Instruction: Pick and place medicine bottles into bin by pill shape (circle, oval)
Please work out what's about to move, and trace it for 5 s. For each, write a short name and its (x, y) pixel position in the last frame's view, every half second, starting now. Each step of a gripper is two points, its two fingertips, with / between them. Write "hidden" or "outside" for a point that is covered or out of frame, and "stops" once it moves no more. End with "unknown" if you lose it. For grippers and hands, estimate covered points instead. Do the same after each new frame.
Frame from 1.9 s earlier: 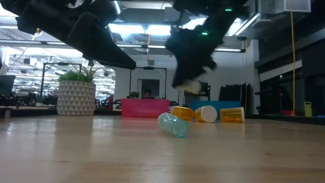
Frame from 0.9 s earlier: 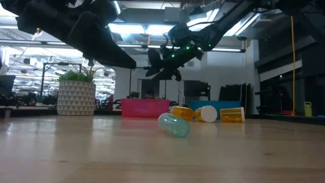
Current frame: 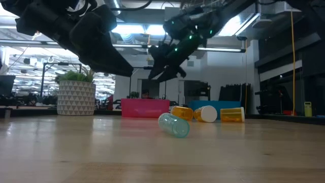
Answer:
clear teal medicine bottle: (174, 125) (174, 125) (174, 125) (179, 125) (187, 123) (180, 107) (169, 86) (160, 70) hidden hidden hidden
robot's right gripper: (150, 78)/(157, 82) (168, 75)/(177, 81) (164, 86)/(177, 95) (165, 120)/(181, 125) (176, 129)/(185, 128) (176, 84)/(180, 82) (181, 74)/(184, 73) (153, 72)/(155, 74) (151, 77)/(153, 79) (150, 74)/(156, 78) (157, 74)/(163, 78)

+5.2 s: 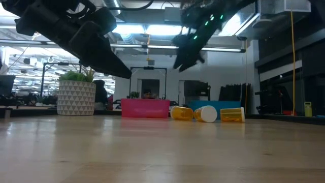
orange bottle with white cap: (233, 115) (233, 115) (233, 115) (233, 115) (233, 115) (233, 115) (231, 113) (230, 111) (228, 108) (216, 85) hidden
robot's right gripper: (173, 69)/(179, 72) (222, 54)/(225, 57) (233, 85)/(238, 88) (219, 82)/(224, 85) (216, 80)/(224, 85) (230, 89)/(238, 93) (233, 105)/(240, 105) (232, 119)/(238, 118) (230, 117)/(236, 117) (206, 80)/(211, 79) (210, 79)/(219, 78)

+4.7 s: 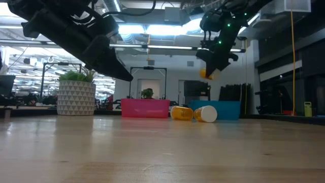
orange bottle with white cap: (206, 114) (206, 114) (206, 114) (206, 114) (207, 114) (209, 98) (211, 77) (217, 81) hidden hidden hidden
robot's right gripper: (207, 77)/(213, 77) (210, 79)/(220, 78) (192, 73)/(199, 78) (195, 100)/(206, 103) (198, 117)/(210, 116) (200, 117)/(207, 116) (202, 77)/(209, 77) (210, 84)/(218, 83) (198, 78)/(208, 81) (186, 74)/(192, 81) (185, 101)/(191, 103)

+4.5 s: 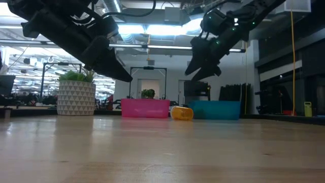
orange bottle with white cap: (182, 113) (180, 113) (178, 113) (177, 113) (177, 113) (177, 113) (196, 99) (214, 86) hidden hidden hidden
robot's left gripper: (130, 80)/(132, 80) (130, 80)/(132, 79) (130, 80)/(132, 79) (130, 80)/(132, 80) (130, 80)/(132, 79) (130, 80)/(132, 79) (129, 80)/(131, 80) (129, 80)/(131, 80) (129, 80)/(131, 80) (130, 80)/(132, 79) (134, 65)/(135, 63)
robot's right gripper: (186, 74)/(192, 81) (185, 101)/(191, 103) (175, 110)/(183, 110) (176, 119)/(185, 119) (175, 118)/(186, 120) (178, 117)/(185, 118) (190, 84)/(197, 85) (216, 84)/(224, 83) (215, 85)/(225, 85) (211, 74)/(220, 78) (235, 51)/(241, 59)

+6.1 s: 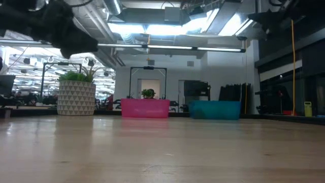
robot's left gripper: (100, 49)/(99, 43) (91, 47)/(89, 41) (88, 46)/(83, 39) stops
robot's right gripper: outside/(248, 18) outside/(250, 20) outside/(254, 16) (277, 17)/(256, 35) (290, 45)/(266, 56) (272, 53)/(257, 60) (271, 49)/(256, 57) stops

